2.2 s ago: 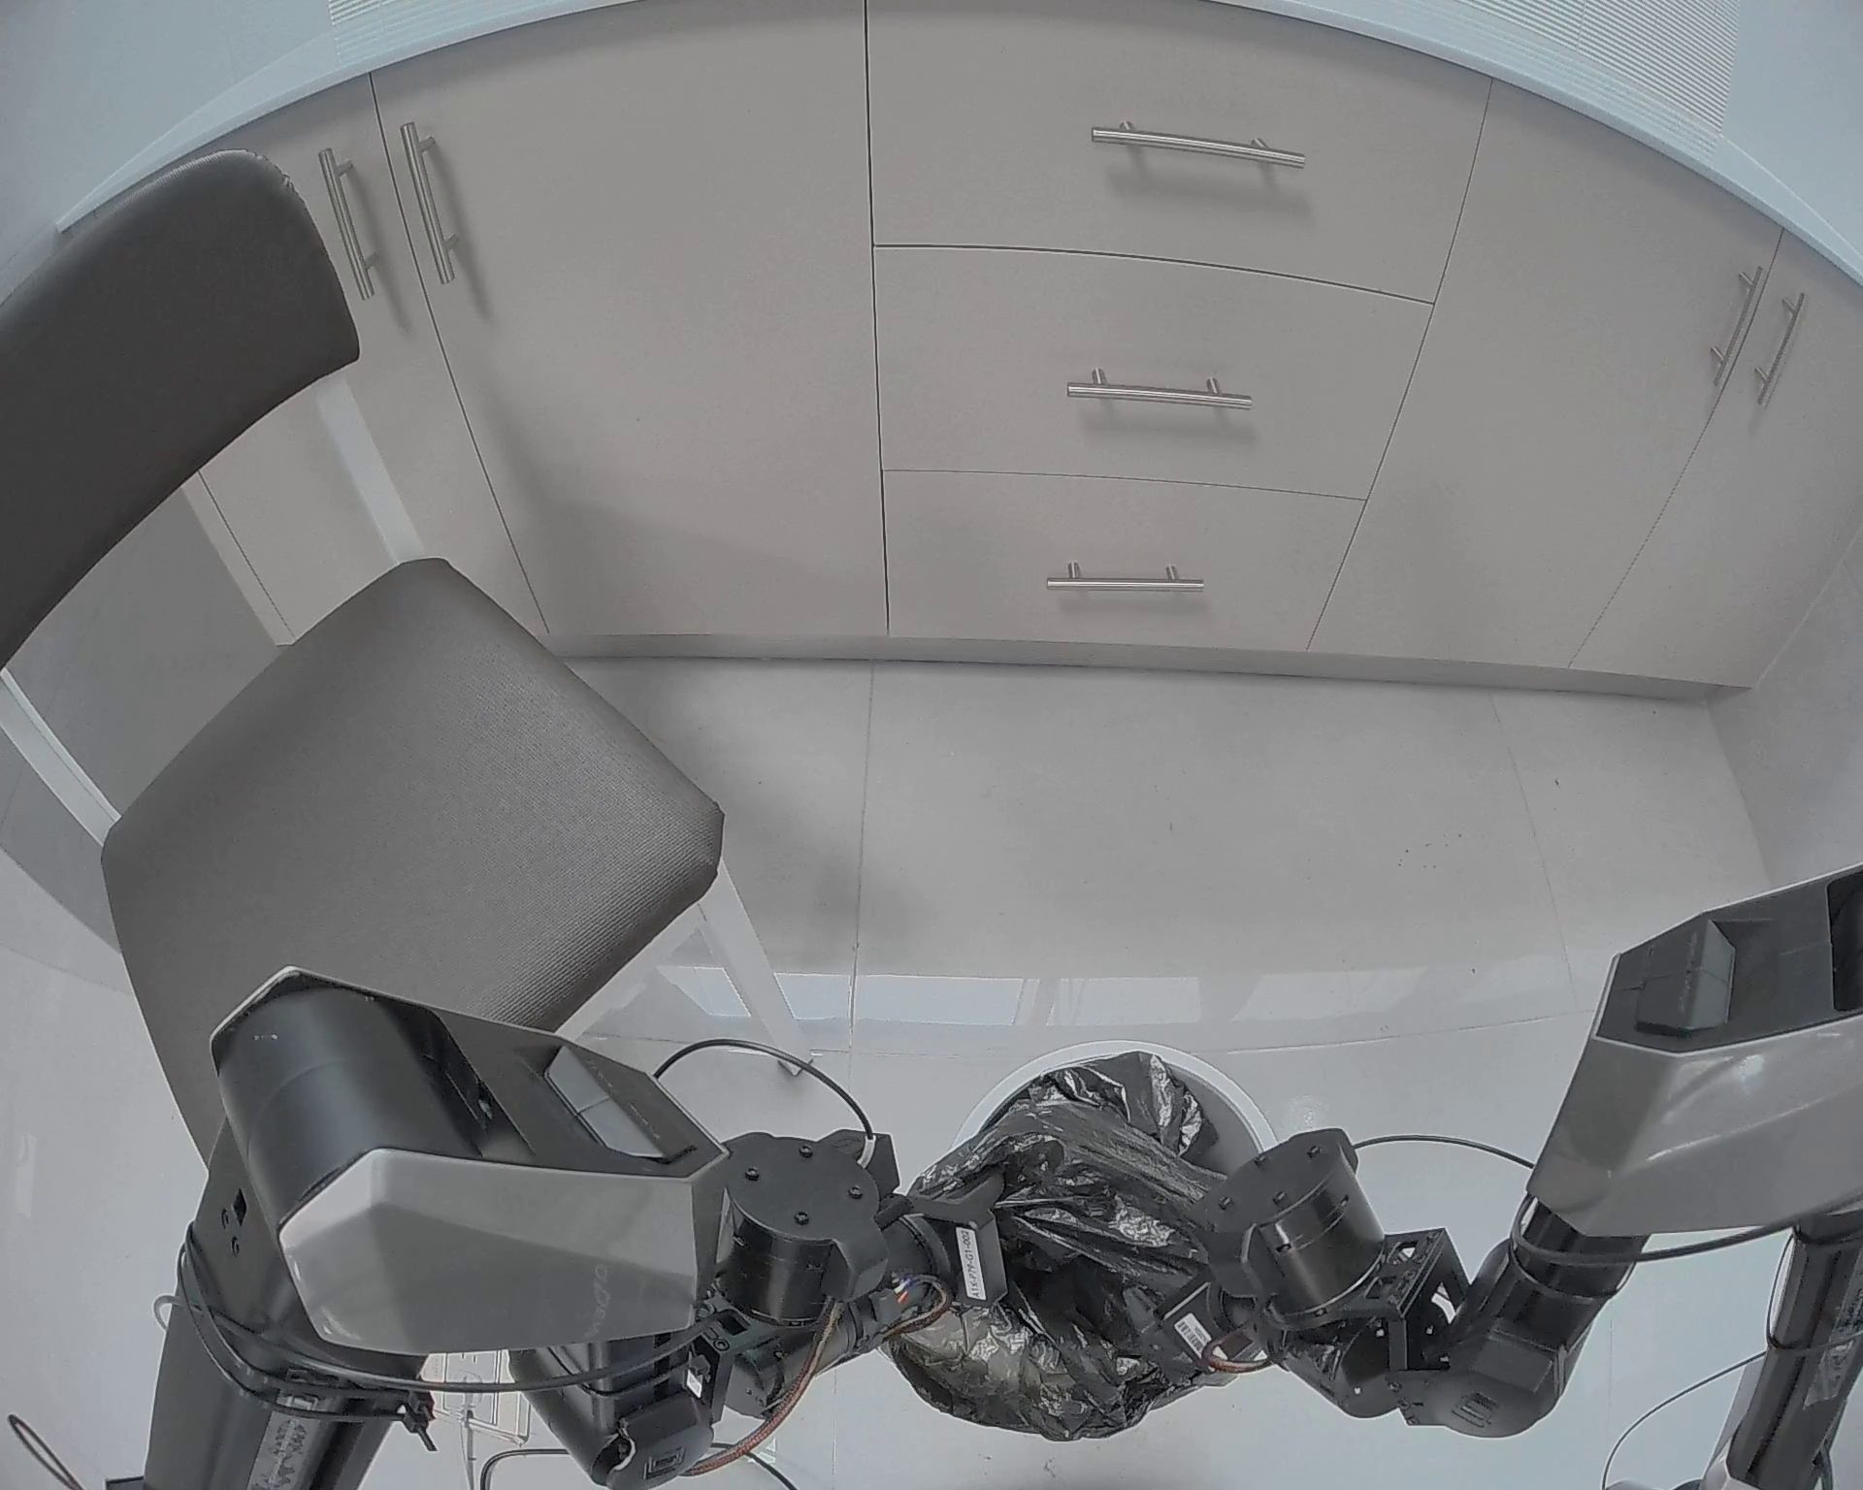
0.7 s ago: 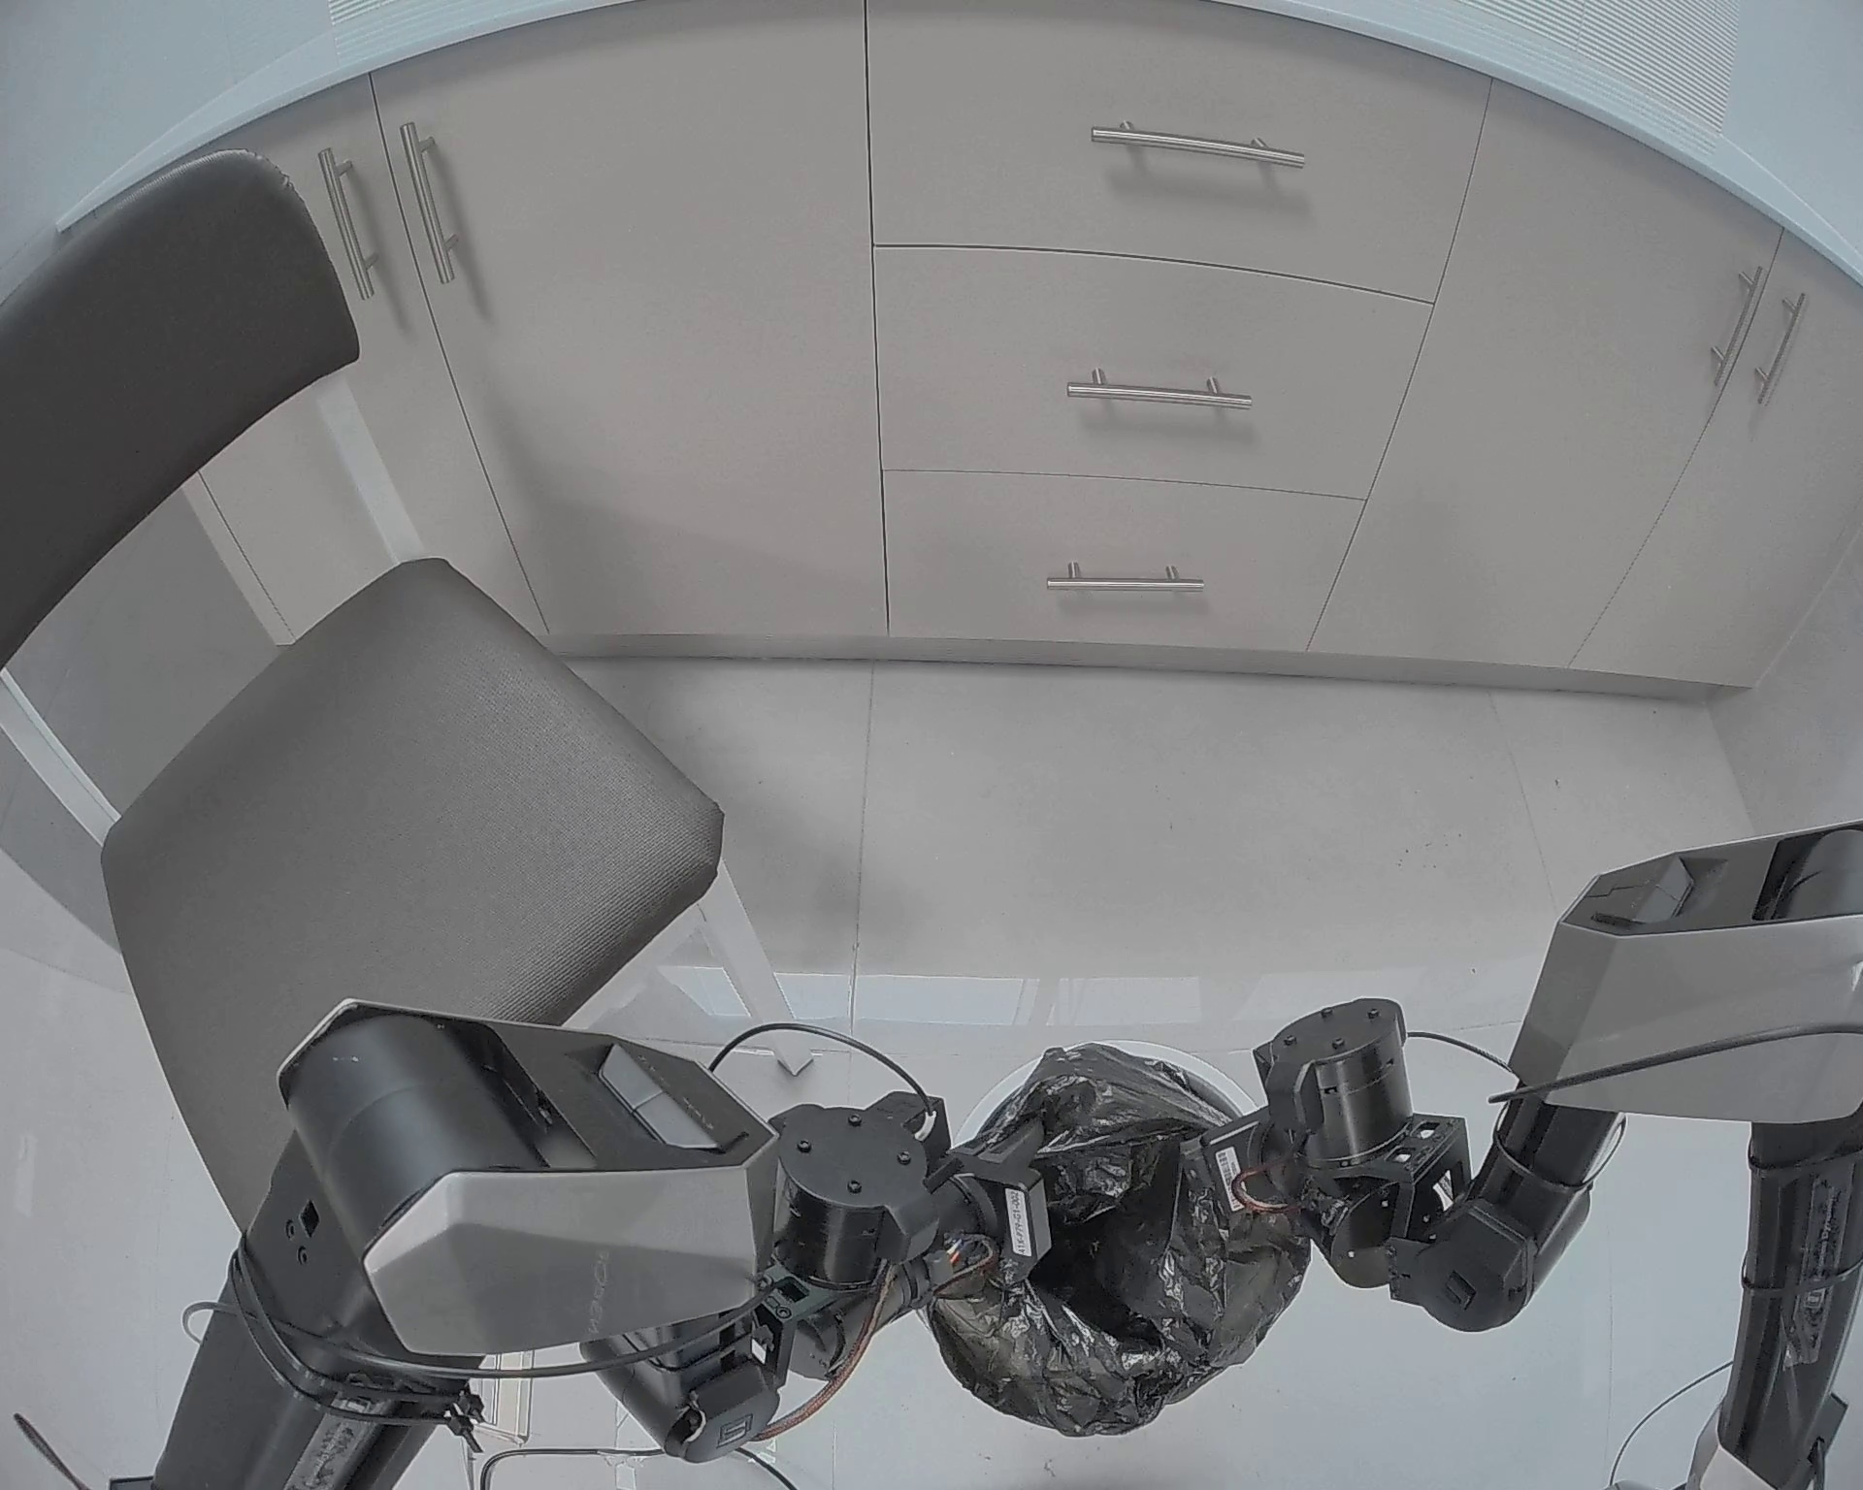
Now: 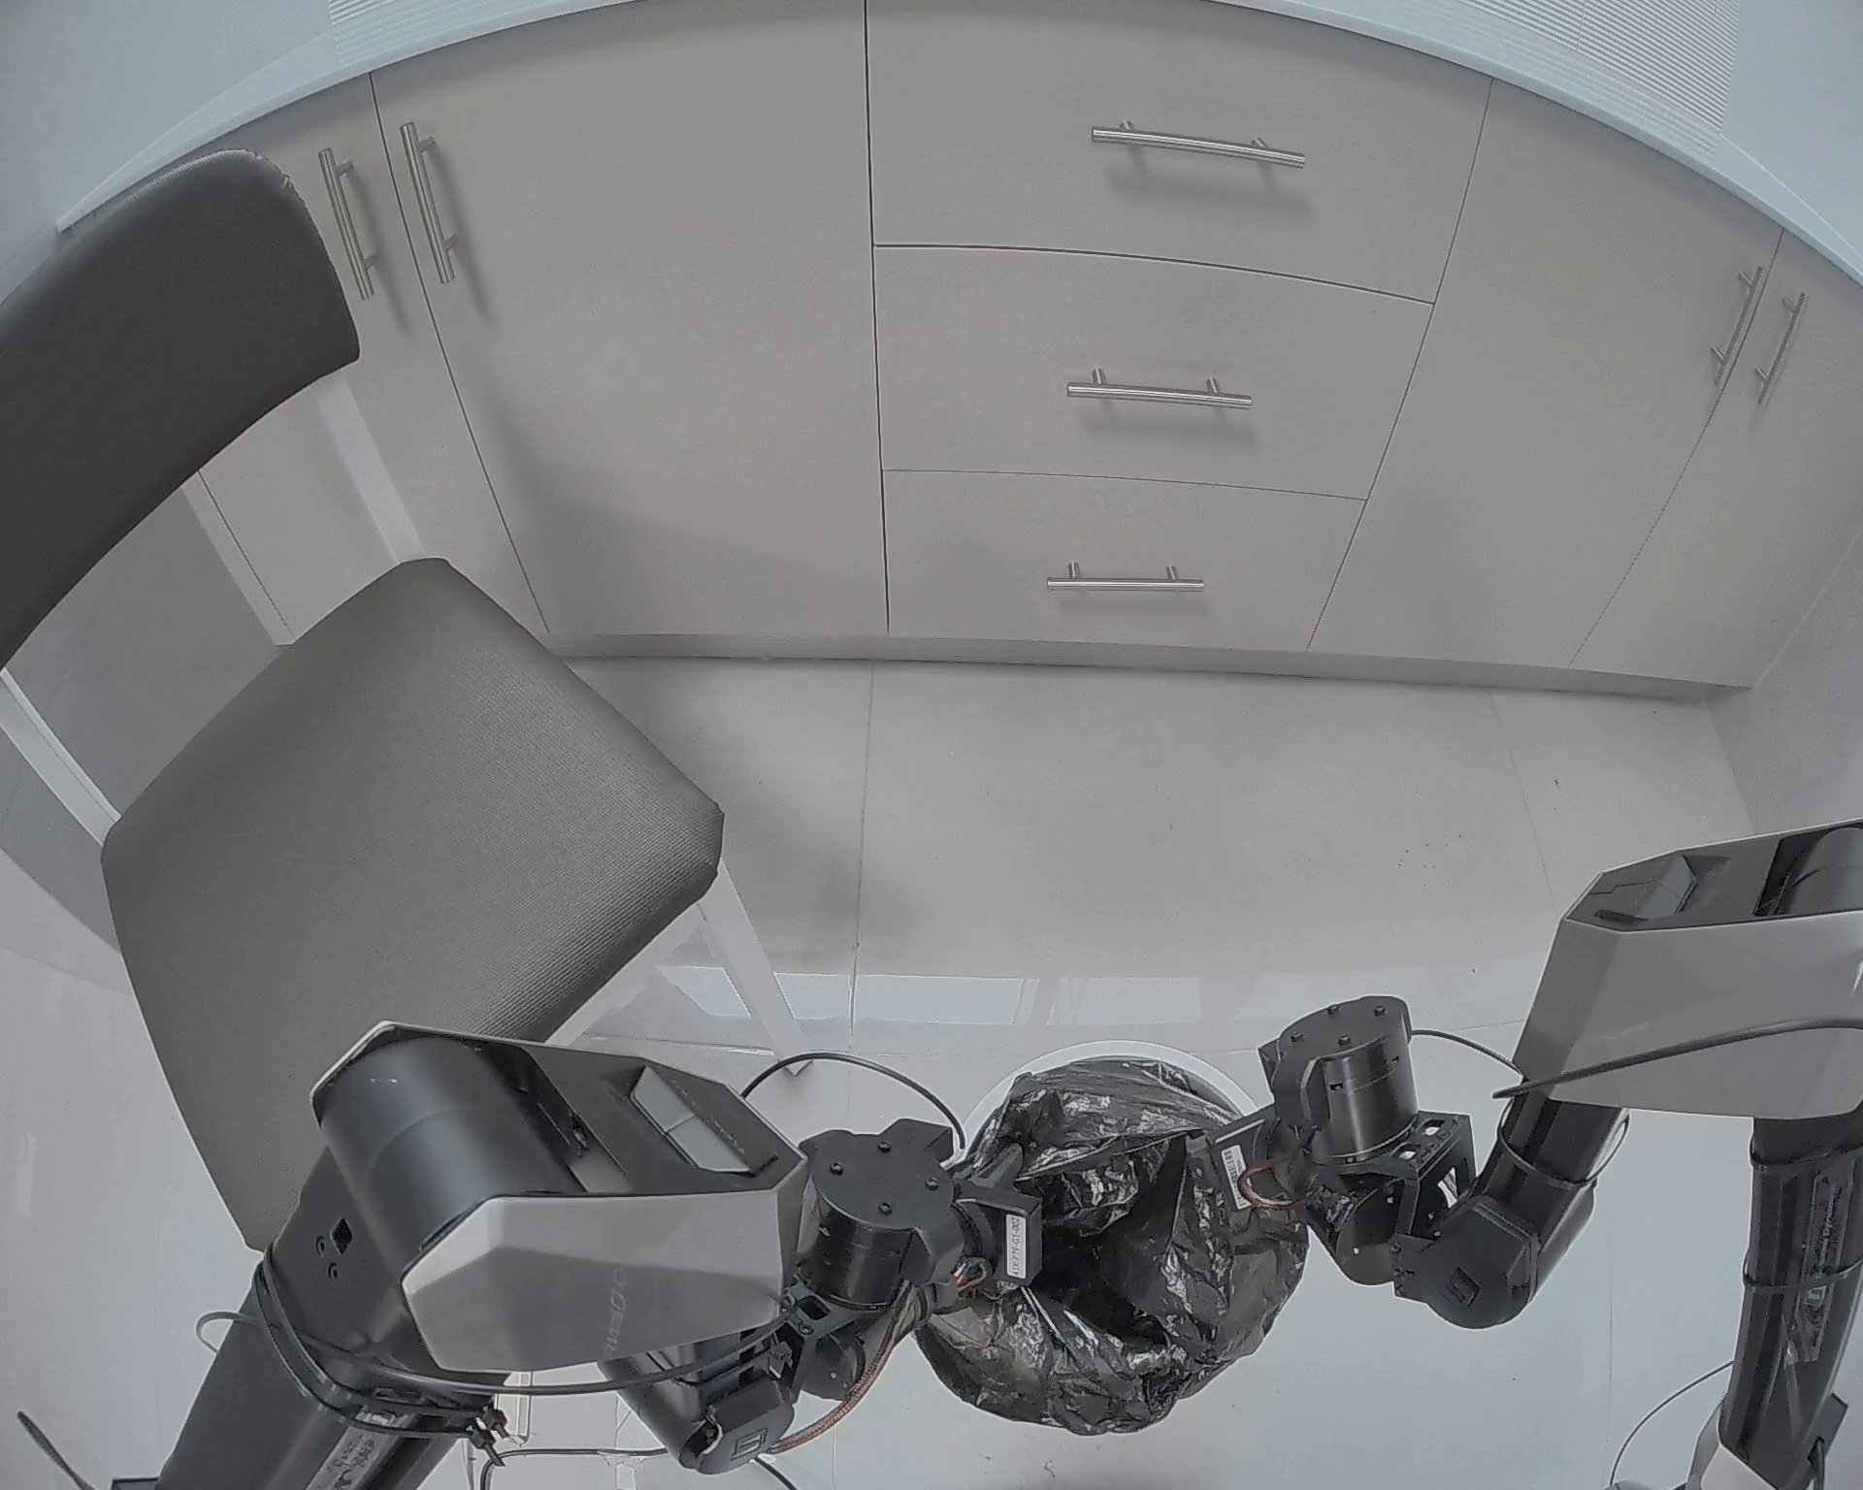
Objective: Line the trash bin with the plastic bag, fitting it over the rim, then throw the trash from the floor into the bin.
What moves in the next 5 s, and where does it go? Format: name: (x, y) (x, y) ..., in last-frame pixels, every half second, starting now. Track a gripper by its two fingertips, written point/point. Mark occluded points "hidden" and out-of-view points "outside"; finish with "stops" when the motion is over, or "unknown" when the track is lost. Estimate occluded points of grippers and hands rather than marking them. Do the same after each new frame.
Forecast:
robot's left gripper: (1009, 1153)/(1016, 1154) (930, 1138)/(1076, 1166) (911, 1122)/(1057, 1146) (912, 1128)/(1058, 1152) (891, 1129)/(1038, 1151) (882, 1142)/(1030, 1174) (863, 1120)/(1006, 1152) (818, 1089)/(956, 1112) (801, 1101)/(936, 1125) (848, 1110)/(991, 1122) (905, 1155)/(1053, 1185)
robot's right gripper: (1205, 1114)/(1339, 1053) (1202, 1106)/(1336, 1048) (1201, 1061)/(1332, 1024) (1198, 1053)/(1327, 1025) (1152, 1093)/(1285, 1056) (1122, 1120)/(1251, 1075) (1155, 1054)/(1283, 1026) (1162, 1033)/(1291, 1007) (1159, 1036)/(1289, 1009) (1156, 1044)/(1285, 1016) (1153, 1053)/(1282, 1024)

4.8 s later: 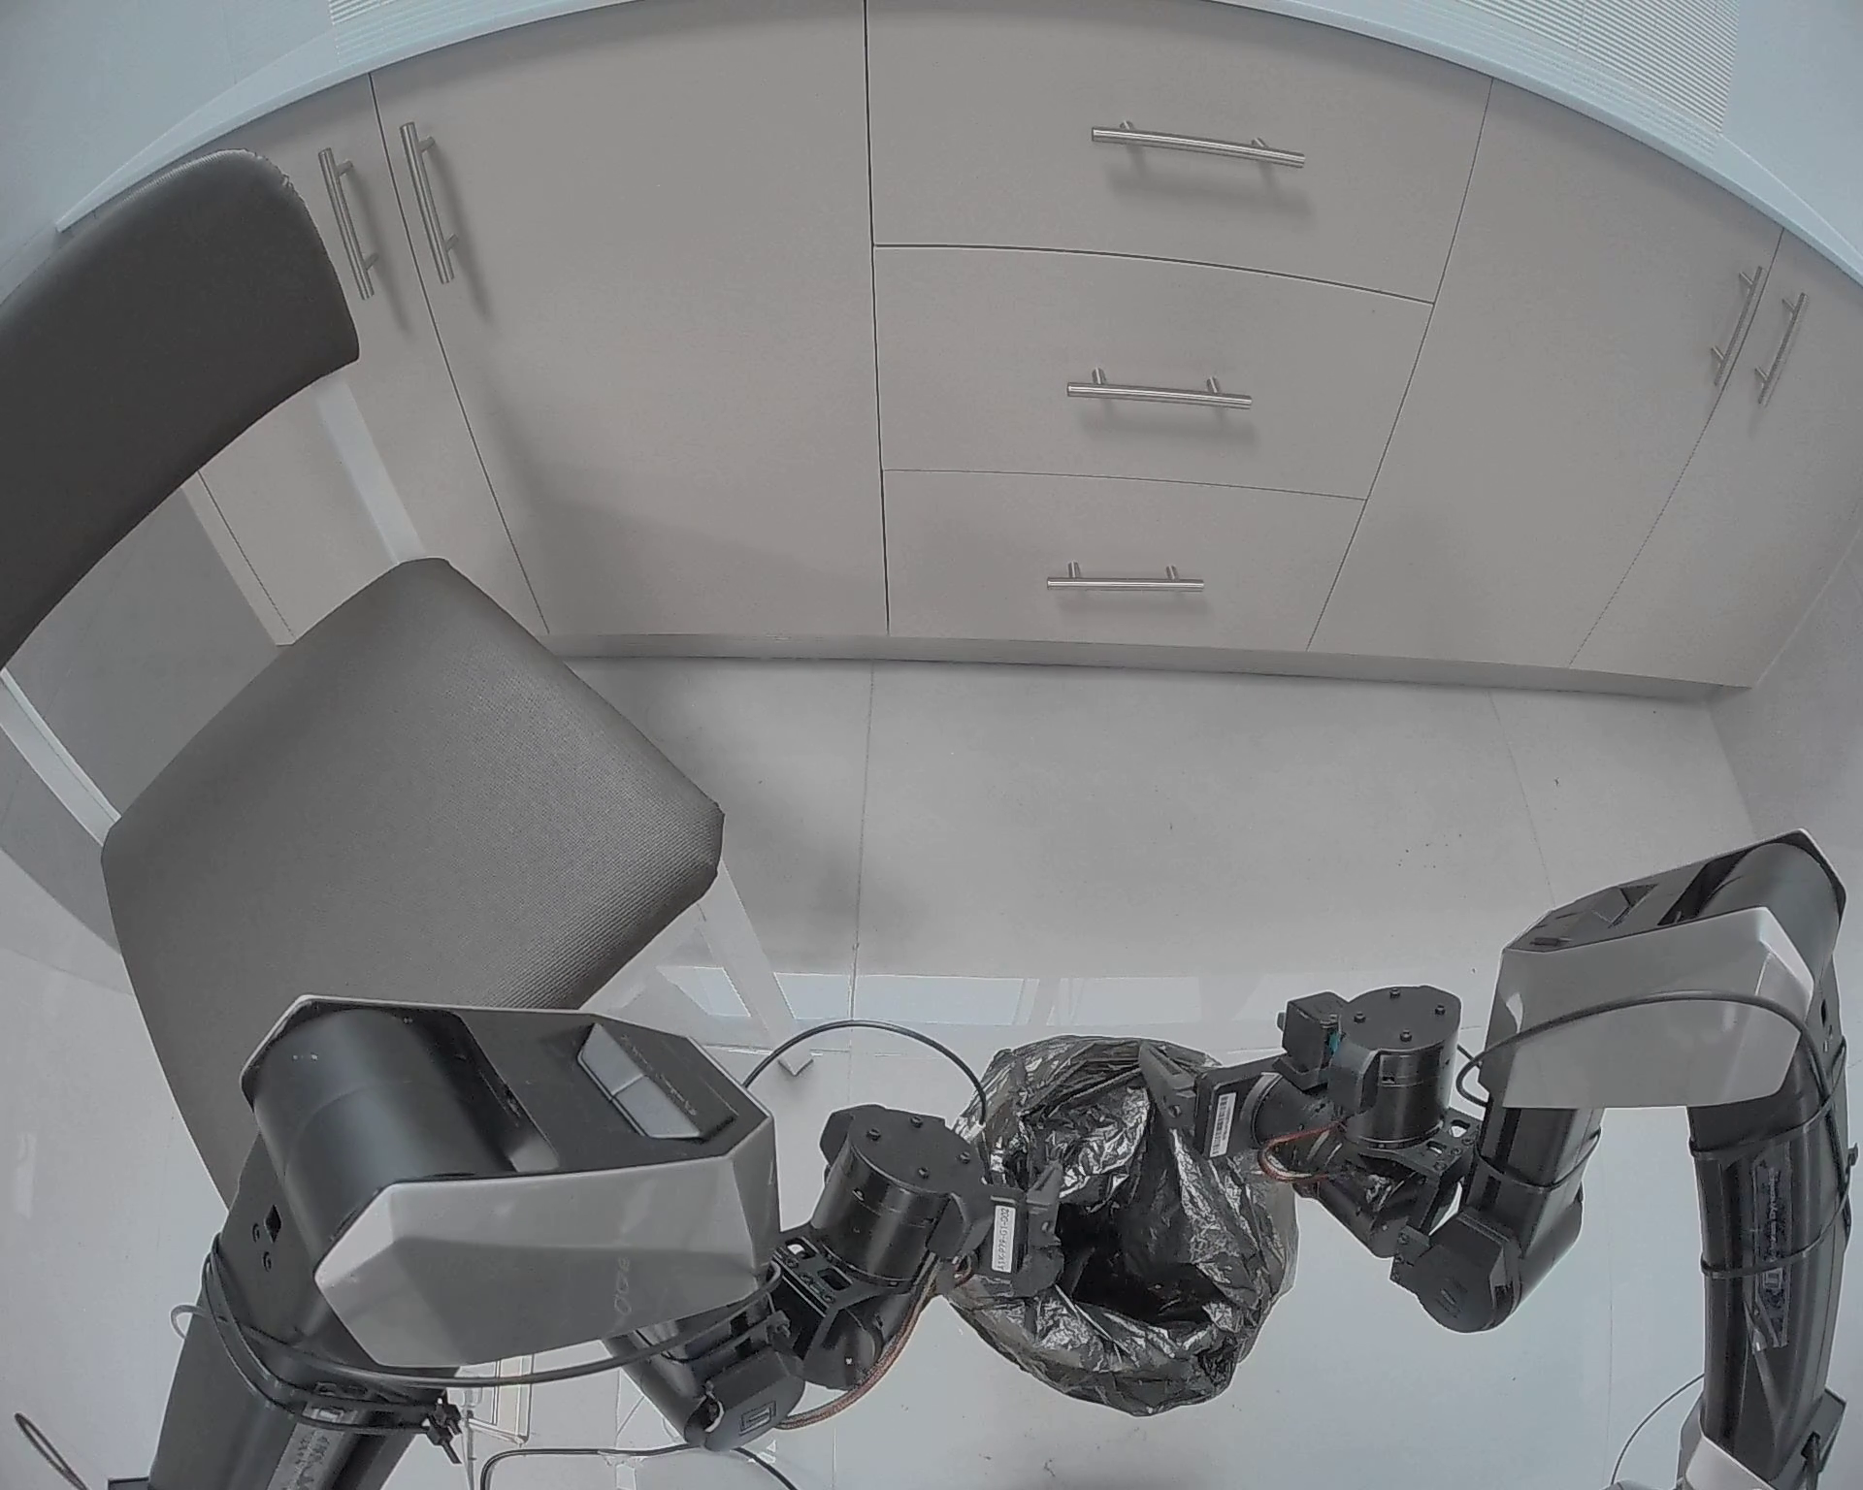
robot's left gripper: (902, 1150)/(1052, 1172) (880, 1137)/(1024, 1168) (837, 1101)/(978, 1122) (817, 1087)/(955, 1103) (810, 1091)/(946, 1106) (834, 1109)/(976, 1117) (873, 1124)/(1021, 1140) stops
robot's right gripper: (1155, 1049)/(1284, 1021) (1150, 1055)/(1279, 1025) (1149, 1058)/(1278, 1029) (1150, 1058)/(1279, 1028) (1142, 1075)/(1271, 1043) (1135, 1090)/(1264, 1056) (1138, 1127)/(1264, 1077) (1183, 1131)/(1303, 1077) (1219, 1126)/(1335, 1071) (1218, 1201)/(1328, 1131) (1247, 1211)/(1357, 1143)

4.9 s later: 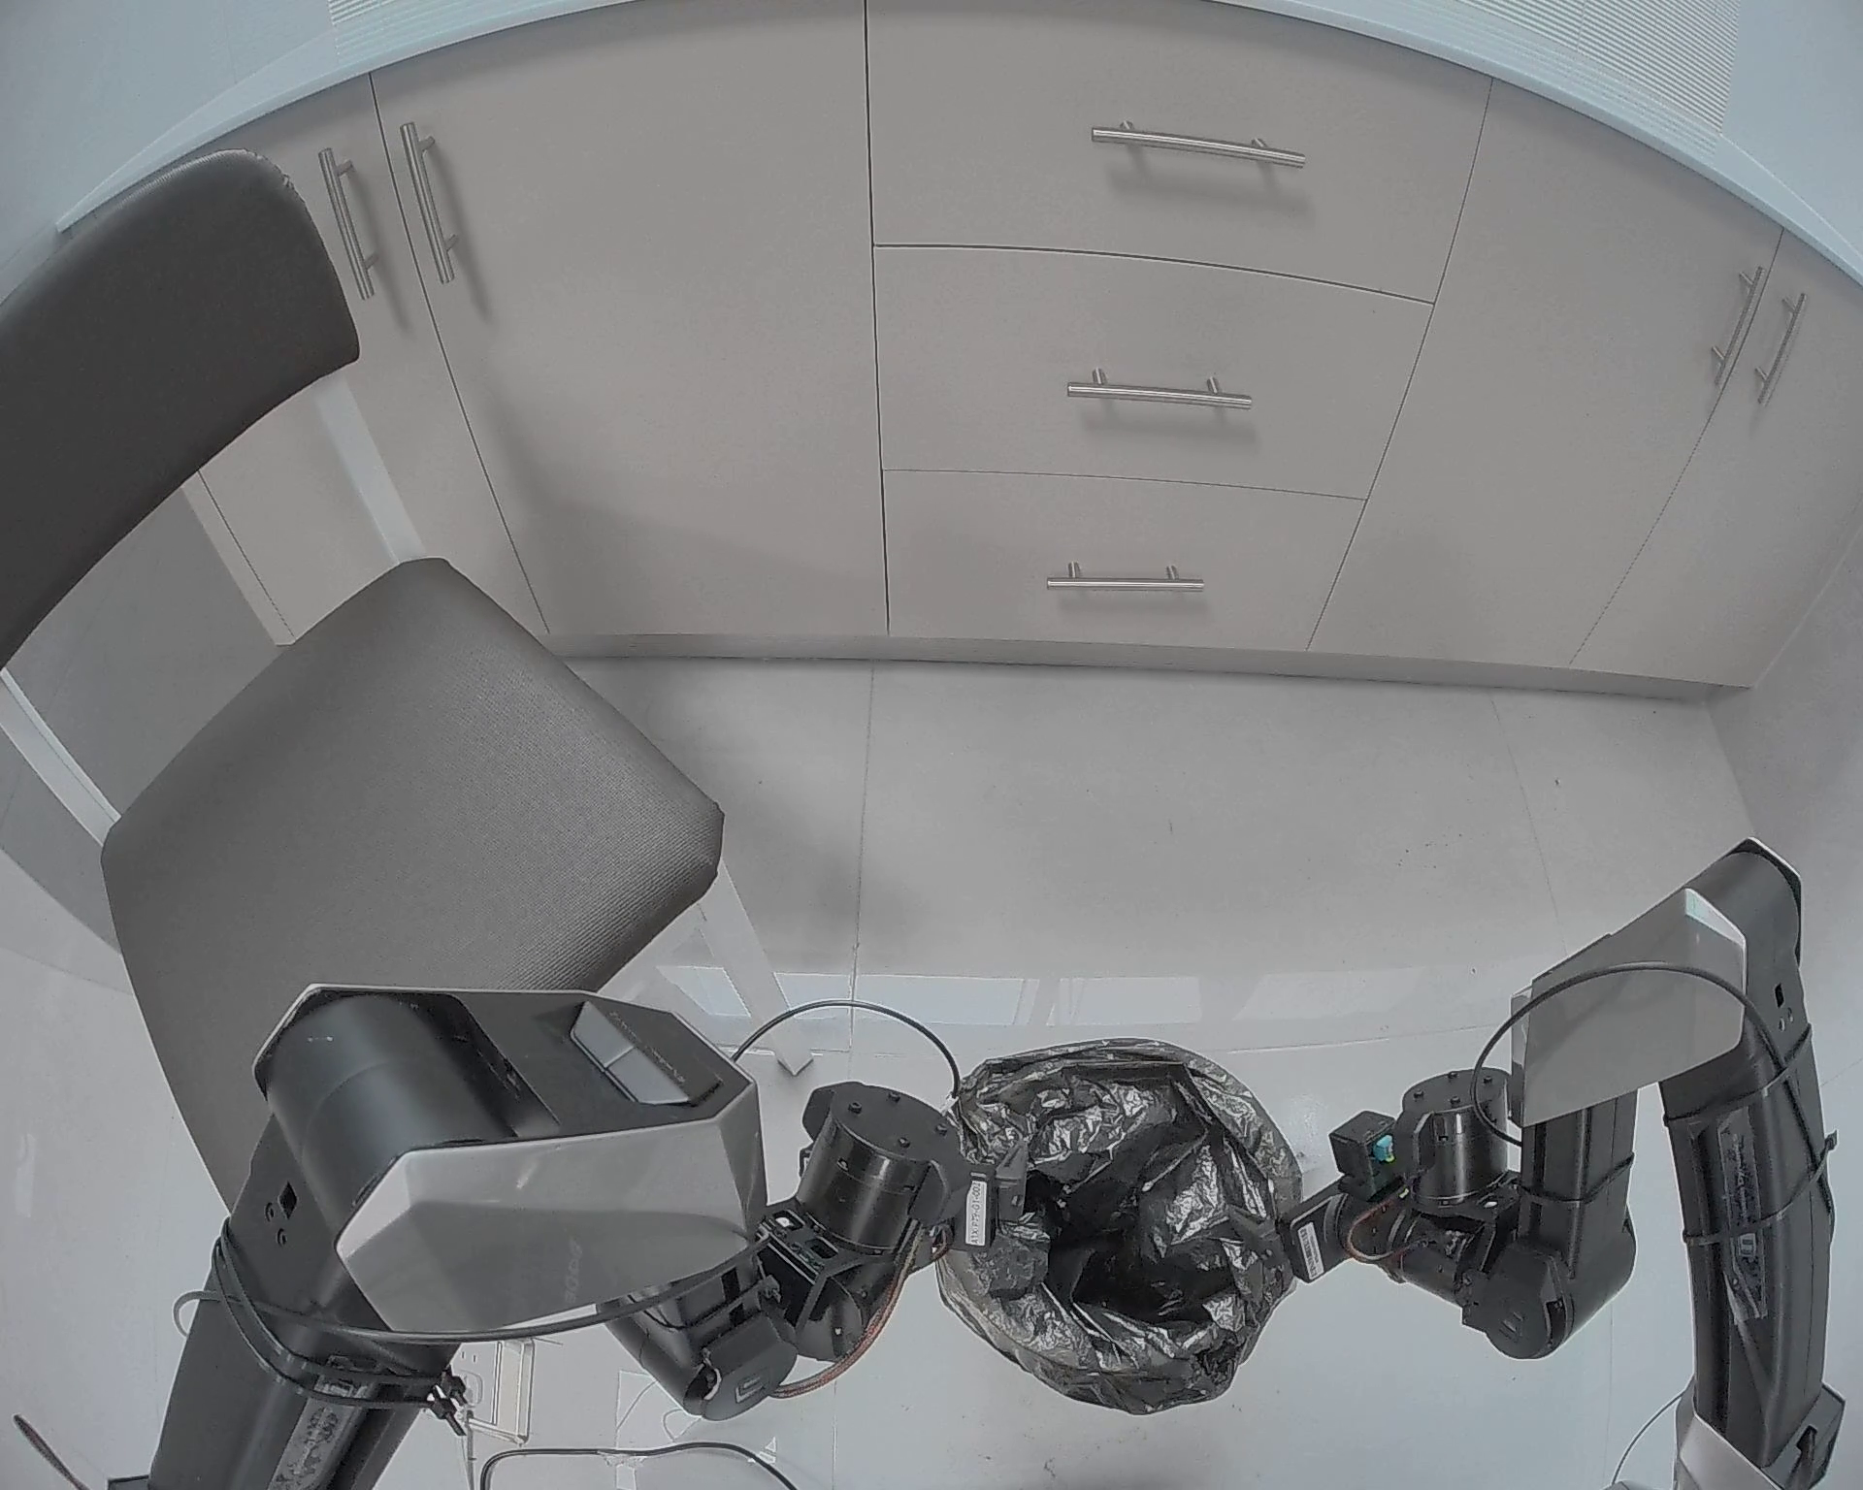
robot's left gripper: (871, 1135)/(1017, 1152) (871, 1138)/(1017, 1154) (872, 1137)/(1017, 1153) (873, 1137)/(1019, 1154) (874, 1138)/(1019, 1155) (874, 1140)/(1019, 1157) (874, 1140)/(1019, 1157) (875, 1142)/(1020, 1161) (864, 1166)/(1016, 1192) (683, 1076)/(861, 1110) (366, 986)/(532, 1002)
robot's right gripper: (1243, 1213)/(1353, 1144) (1271, 1198)/(1383, 1132) (1249, 1208)/(1360, 1145) (1218, 1189)/(1336, 1124) (1149, 1133)/(1265, 1064) (1106, 1093)/(1221, 1028) (1100, 1075)/(1214, 1014) (1103, 1070)/(1218, 1012) (1136, 1119)/(1259, 1053) (1211, 1053)/(1339, 996) (1270, 780)/(1399, 770)

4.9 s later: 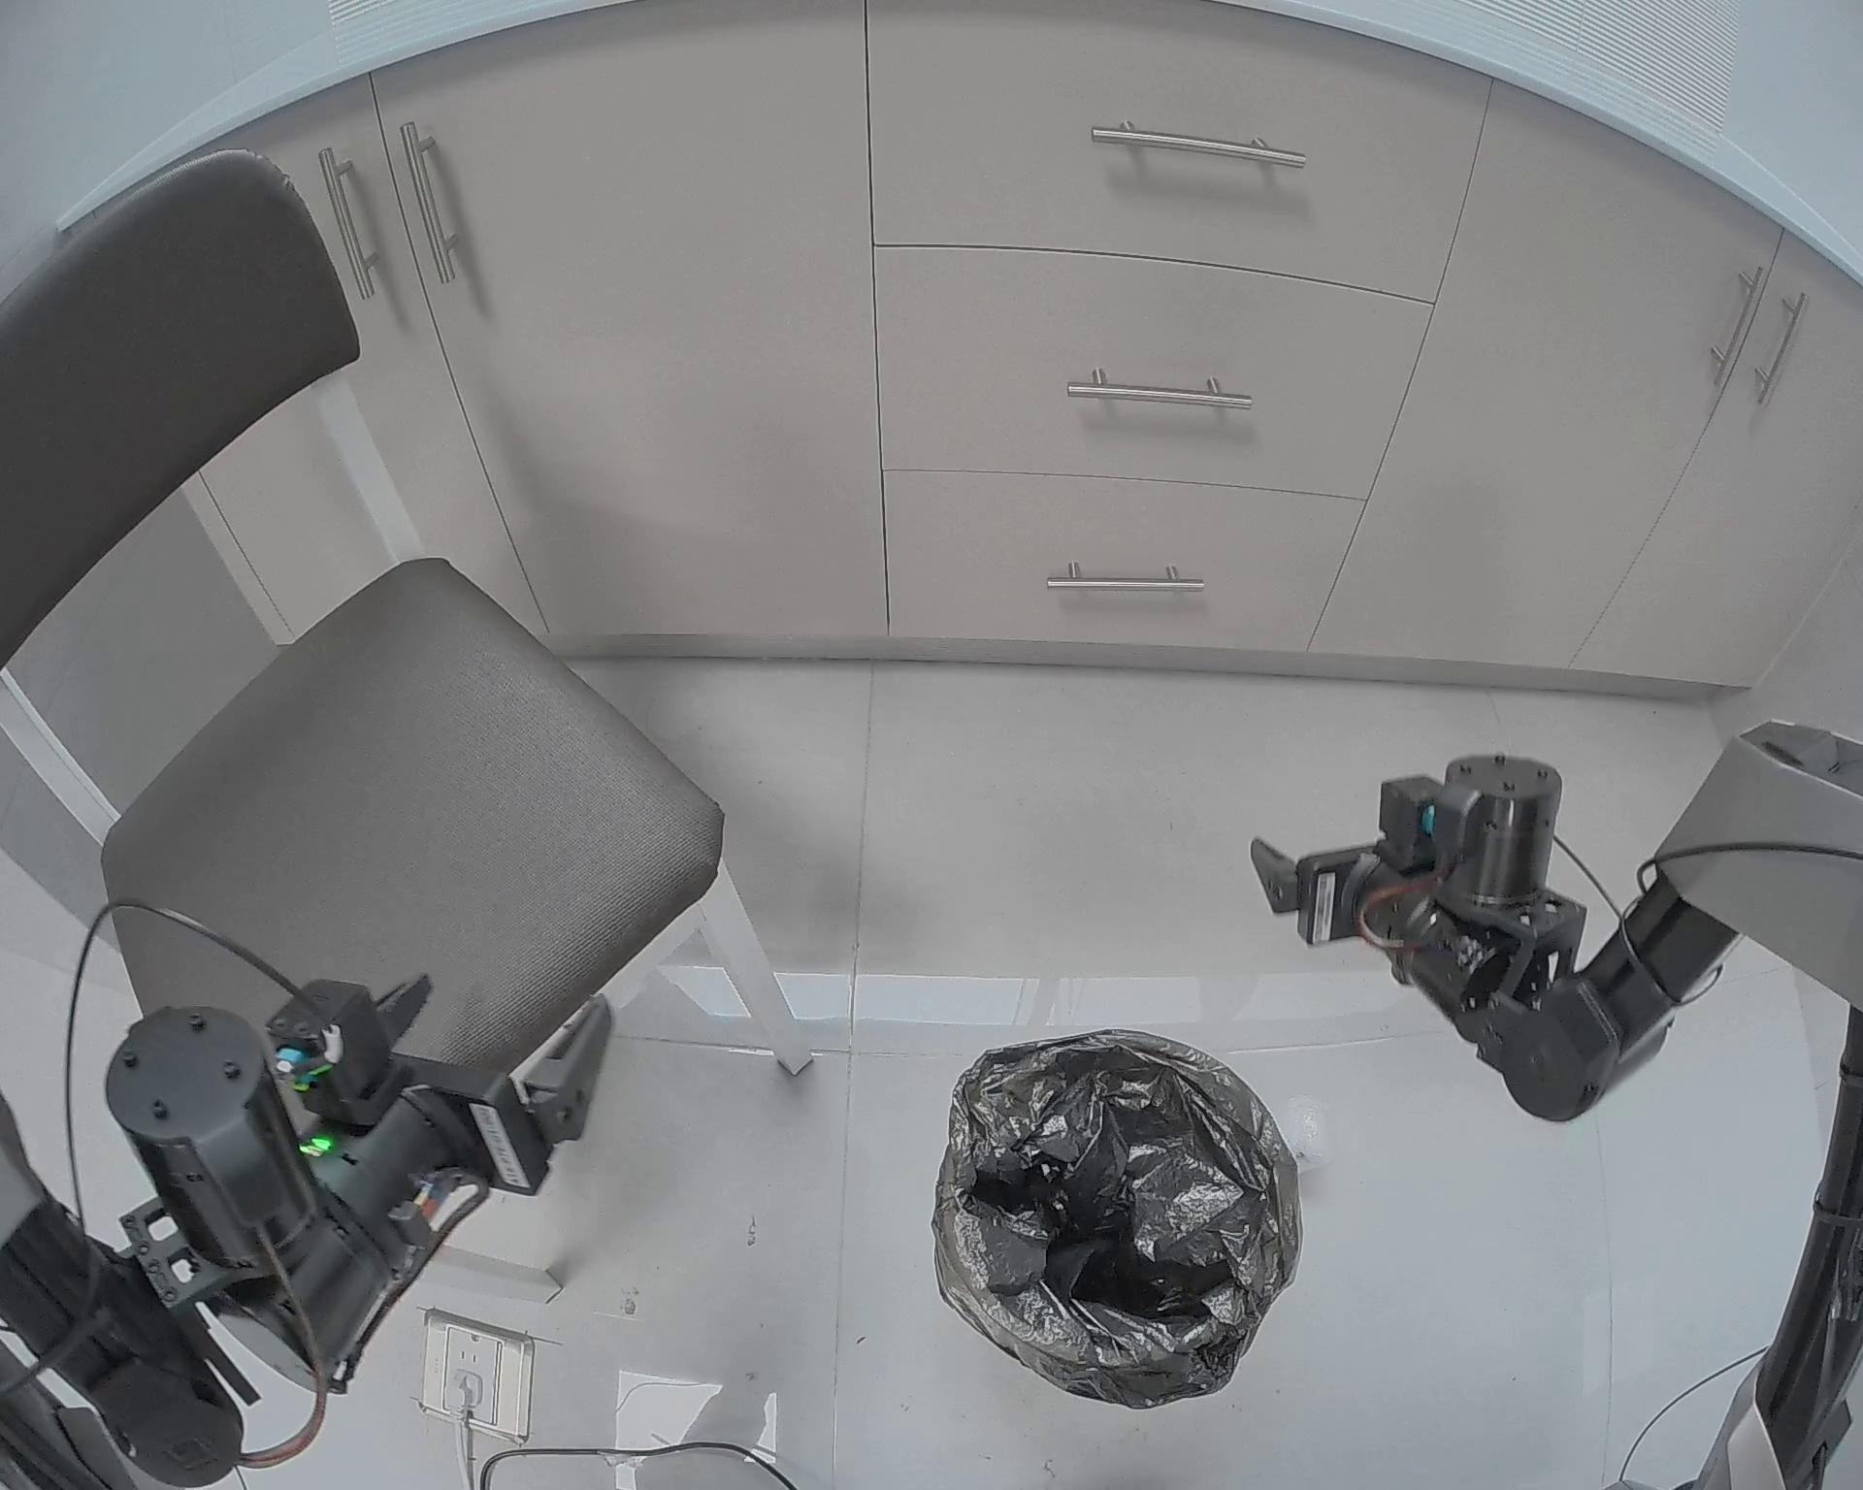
crumpled white paper: (1284, 1170) (1284, 1170) (1284, 1170) (1284, 1170) (1284, 1170) (1284, 1170) (1284, 1170) (1328, 1156) (1384, 1139) (1345, 1141) (1245, 1155)
robot's left gripper: (428, 992)/(599, 1012) (169, 1046)/(316, 1052) (58, 1222)/(184, 1240) (7, 1266)/(115, 1266) (4, 1265)/(109, 1266) (3, 1265)/(109, 1266) (3, 1265)/(109, 1266) (4, 1265)/(109, 1266) (13, 1251)/(121, 1262) (77, 1246)/(212, 1318) (77, 1247)/(212, 1318)
robot's right gripper: (1267, 843)/(1396, 822) (1244, 695)/(1366, 701) (1254, 930)/(1356, 918) (1280, 1071)/(1375, 1052) (1253, 1095)/(1347, 1066) (1268, 1160)/(1360, 1122) (1301, 1148)/(1328, 1137) (1304, 1143)/(1326, 1136) (1381, 1159)/(1404, 1156) (1425, 1083)/(1449, 1089) (1318, 1021)/(1347, 1020)

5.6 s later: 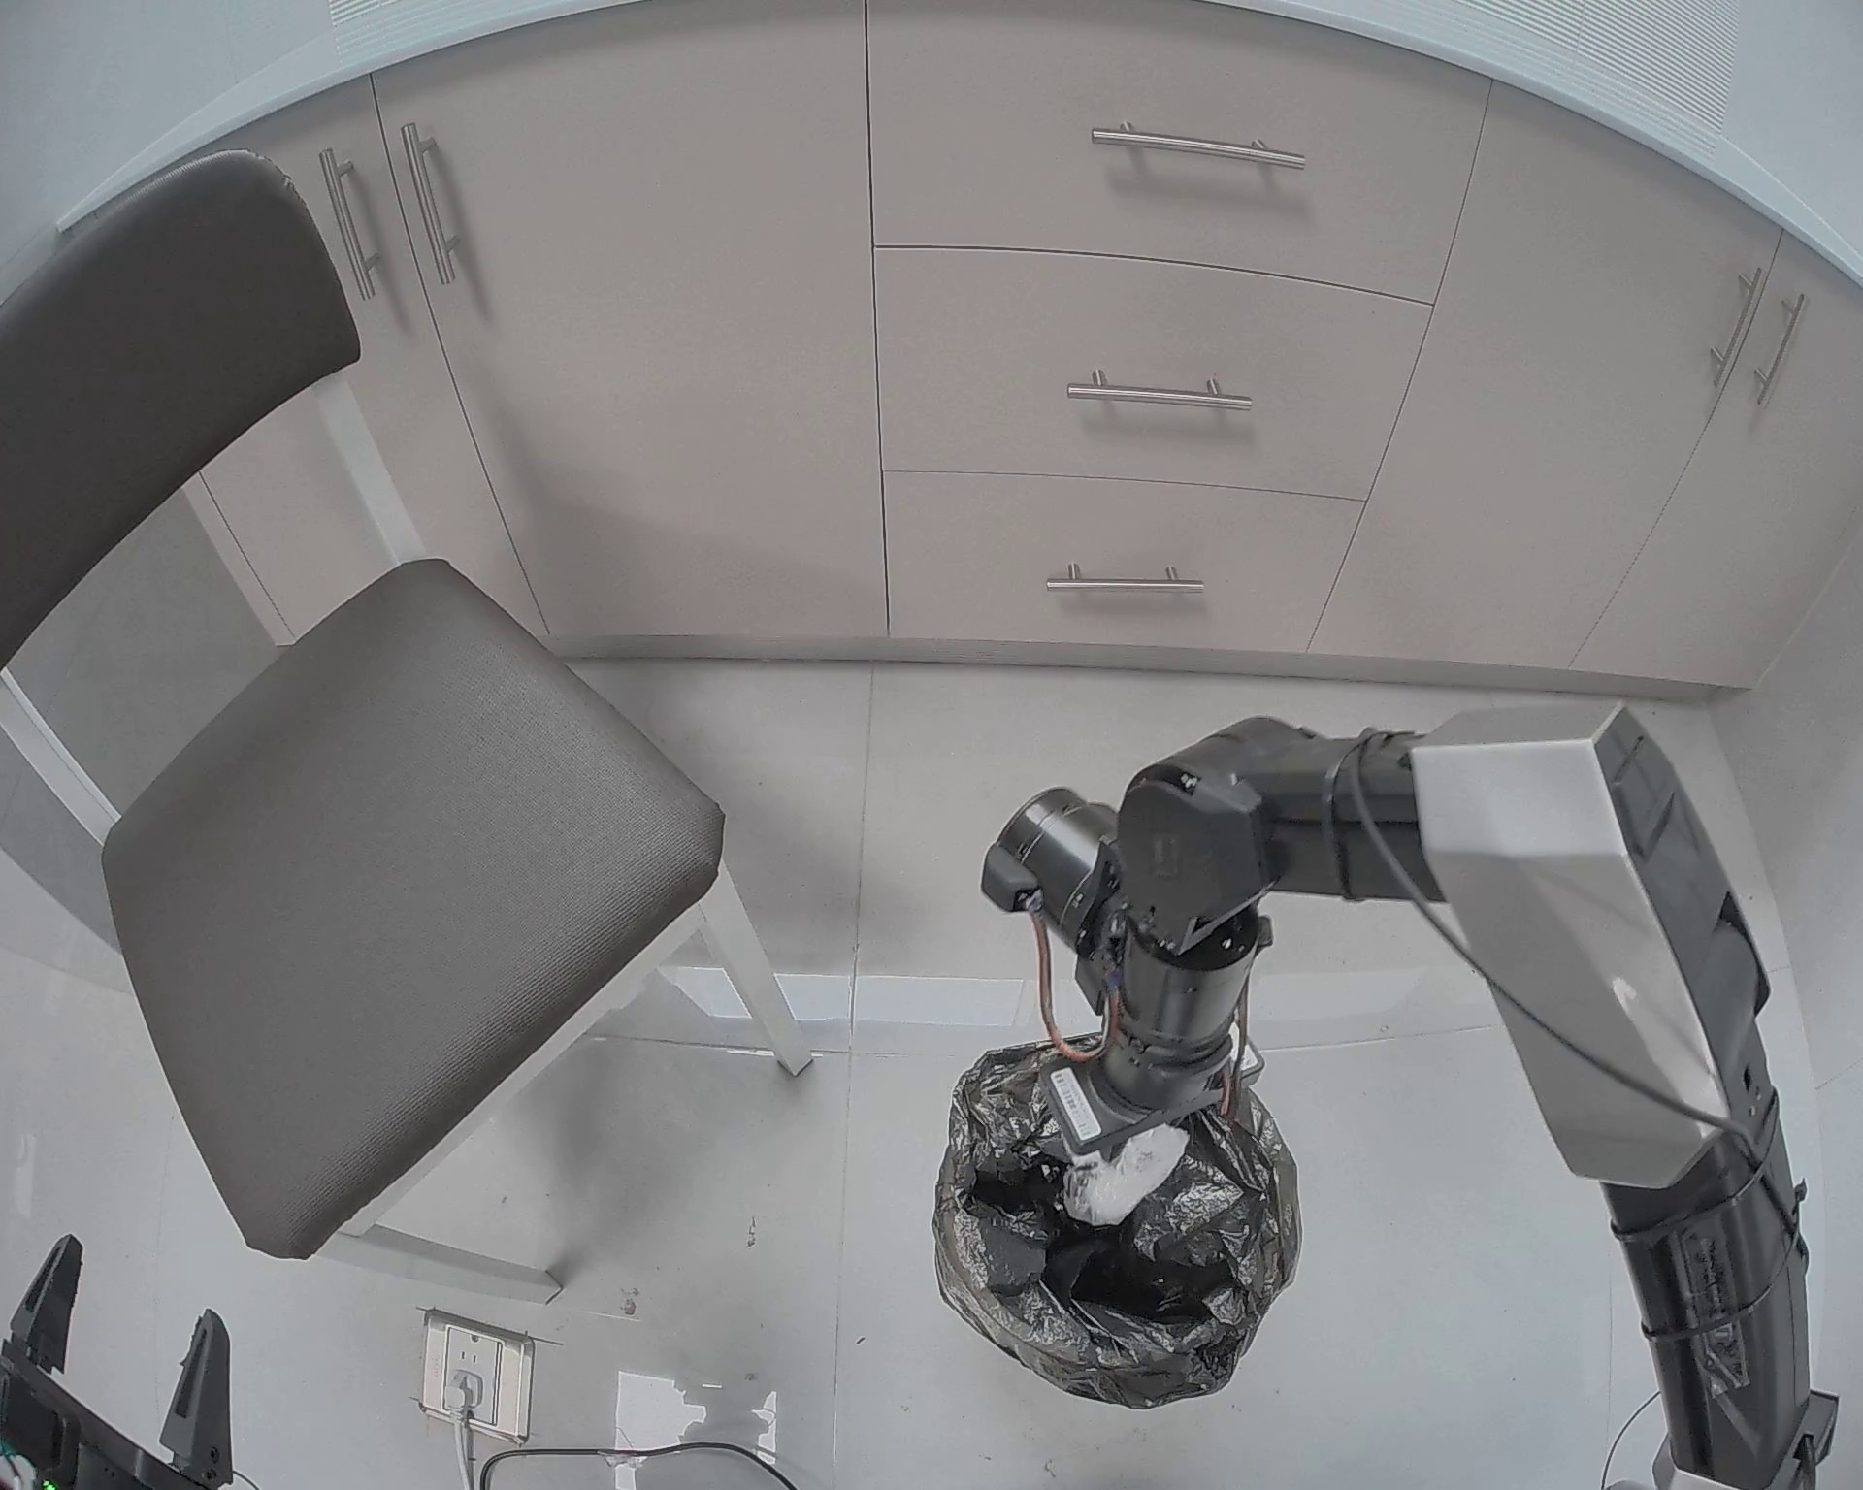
crumpled white paper: (1124, 1173) (1127, 1231) (1115, 1263) stops
robot's right gripper: (1122, 1148)/(1155, 1134) (1121, 1213)/(1152, 1197) (1074, 1233)/(1205, 1162) (1083, 1204)/(1216, 1131) (1119, 1092)/(1261, 1015) (1584, 680)/(1590, 678) outside outside outside outside (1769, 1242)/outside

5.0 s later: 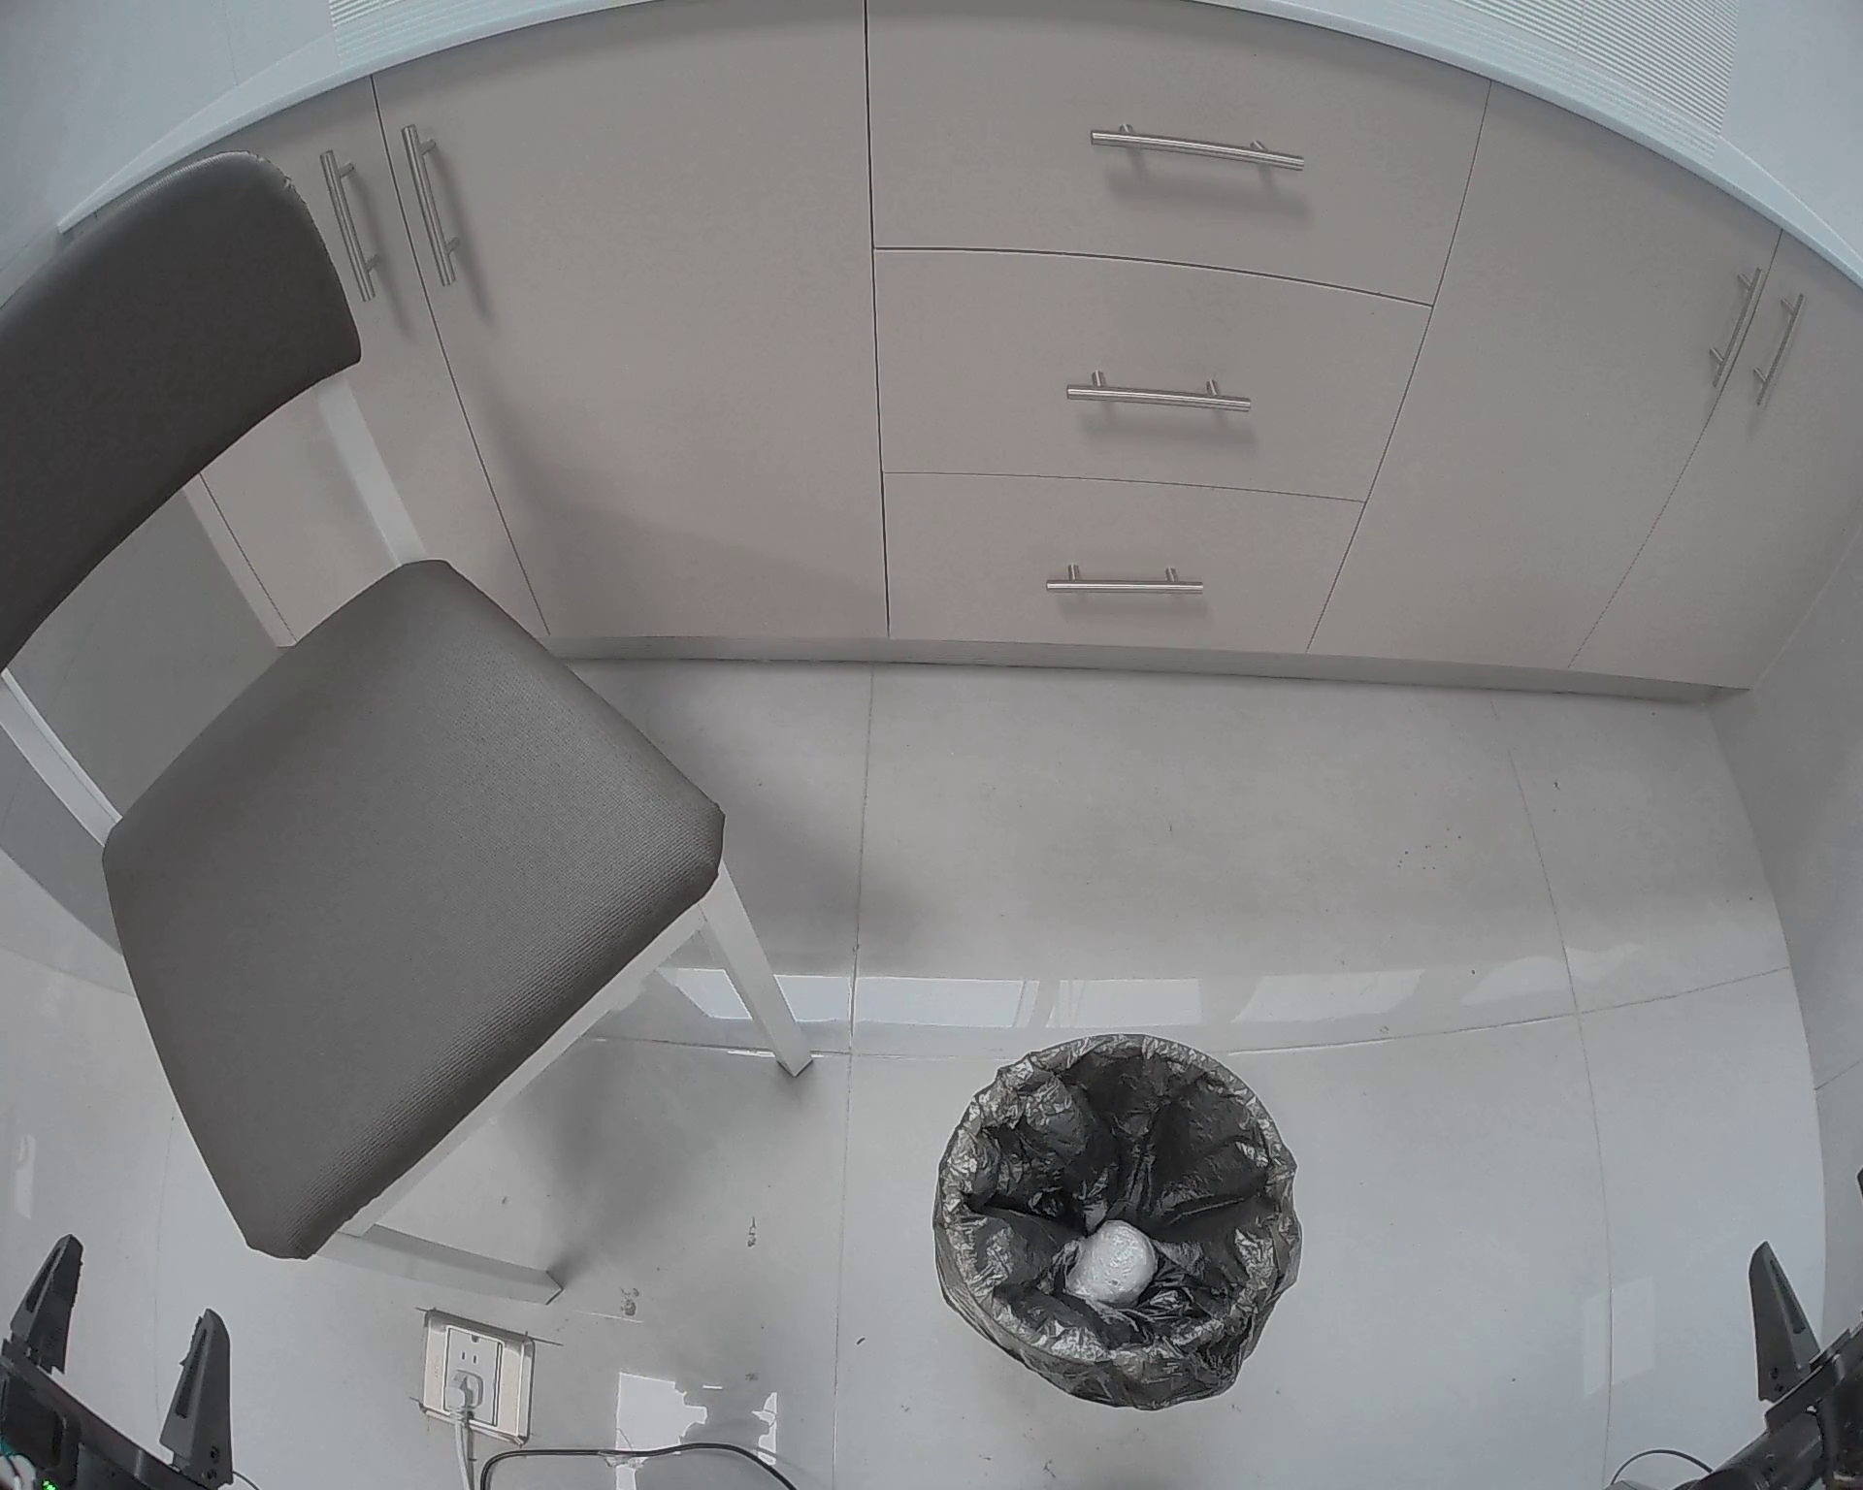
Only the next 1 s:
robot's right gripper: (1769, 1242)/outside (1738, 1268)/(1838, 1201) (1740, 1267)/(1838, 1201)

